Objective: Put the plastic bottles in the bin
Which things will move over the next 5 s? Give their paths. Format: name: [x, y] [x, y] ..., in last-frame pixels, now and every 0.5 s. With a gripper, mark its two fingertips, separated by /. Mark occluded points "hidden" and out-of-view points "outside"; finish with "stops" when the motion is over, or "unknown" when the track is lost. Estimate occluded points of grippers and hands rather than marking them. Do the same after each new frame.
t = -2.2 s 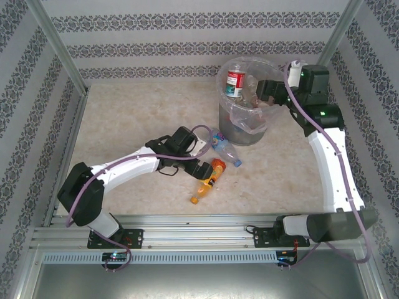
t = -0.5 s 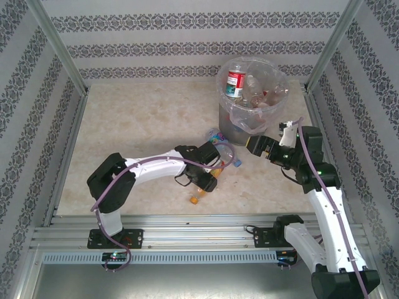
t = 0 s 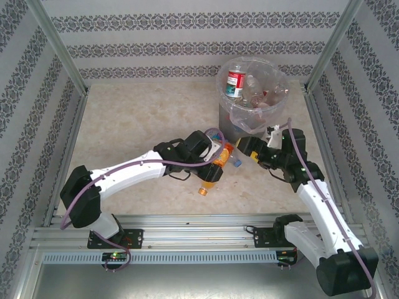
orange plastic bottle: [217, 167] [221, 163] [224, 159] [232, 148] [257, 110] [267, 81] [260, 77] [254, 76] [271, 63] [273, 61] [267, 64]
robot's left gripper: [210, 169]/[219, 175] [215, 166]/[224, 172] [218, 163]/[227, 169] [220, 151]/[236, 160] [210, 127]/[225, 135] [202, 129]/[217, 139] [197, 131]/[212, 142] [195, 133]/[210, 144] [196, 135]/[211, 145] stops
robot's right gripper: [237, 144]/[248, 153] [224, 141]/[233, 148] [224, 140]/[230, 145] [235, 129]/[242, 133] [263, 89]/[273, 92] [276, 59]/[288, 64] [267, 55]/[279, 61] [261, 55]/[272, 60] [280, 41]/[292, 48] [285, 44]/[294, 53] [279, 45]/[290, 55]

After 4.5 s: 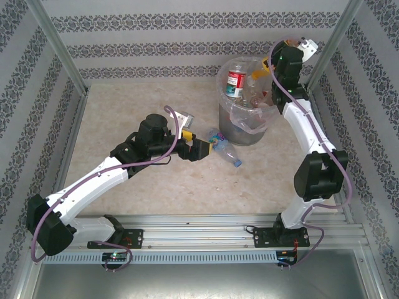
orange plastic bottle: [273, 61] [267, 64] [262, 67] [261, 66] [261, 65] [261, 67] [270, 78] [268, 81] [264, 81] stops
robot's left gripper: [196, 136]/[211, 145] [196, 137]/[211, 145] [197, 138]/[212, 147] [197, 142]/[213, 149] [197, 143]/[213, 150] [197, 141]/[214, 148] [197, 141]/[214, 148] [197, 143]/[213, 150] [196, 143]/[213, 150] [196, 143]/[212, 151] [192, 151]/[211, 149]
robot's right gripper: [285, 44]/[294, 53] [279, 45]/[290, 55] [270, 50]/[287, 60] [275, 49]/[296, 58] [270, 40]/[290, 48] [265, 50]/[277, 54] [282, 63]/[293, 70] [279, 68]/[287, 76] [275, 69]/[289, 79] [280, 76]/[300, 85] [263, 122]/[281, 128]

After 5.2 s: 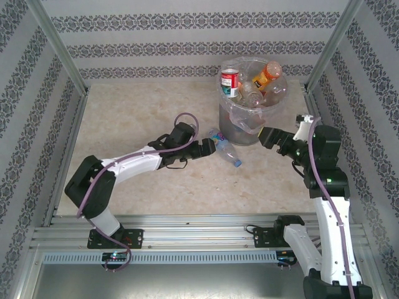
clear bottle with blue cap: [223, 146] [223, 146] [225, 146] [222, 144] [217, 141] [213, 139] [212, 139] [211, 137] [214, 128] [242, 82] [252, 67]
robot's left gripper: [194, 153]/[212, 148] [207, 154]/[221, 142] [215, 148]/[226, 135] [217, 146]/[224, 136] [209, 146]/[215, 137] [206, 139]/[212, 131] [204, 143]/[211, 135] [201, 139]/[208, 131] [199, 131]/[208, 122] [188, 117]/[197, 119] [183, 122]/[194, 125]
robot's right gripper: [262, 129]/[280, 134] [256, 135]/[273, 138] [255, 136]/[272, 139] [254, 137]/[271, 140] [239, 146]/[255, 146] [220, 157]/[237, 154] [212, 162]/[224, 160] [213, 165]/[219, 164] [217, 158]/[223, 156] [243, 105]/[249, 106] [240, 91]/[245, 95]

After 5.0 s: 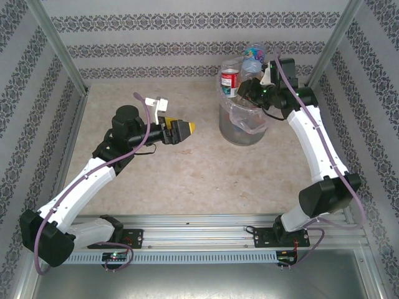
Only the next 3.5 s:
clear bottle with blue cap: [252, 67] [247, 72] [248, 73] stops
robot's left gripper: [183, 122]/[194, 126] [181, 122]/[193, 126] [179, 123]/[192, 127] [163, 116]/[183, 122] [135, 128]/[159, 131] [115, 144]/[139, 143] stops
robot's right gripper: [240, 91]/[245, 95] [237, 88]/[244, 94] [238, 86]/[248, 94] [247, 99]/[269, 101] [259, 126]/[282, 127] [262, 144]/[285, 146] [259, 142]/[280, 143] [259, 136]/[280, 136]

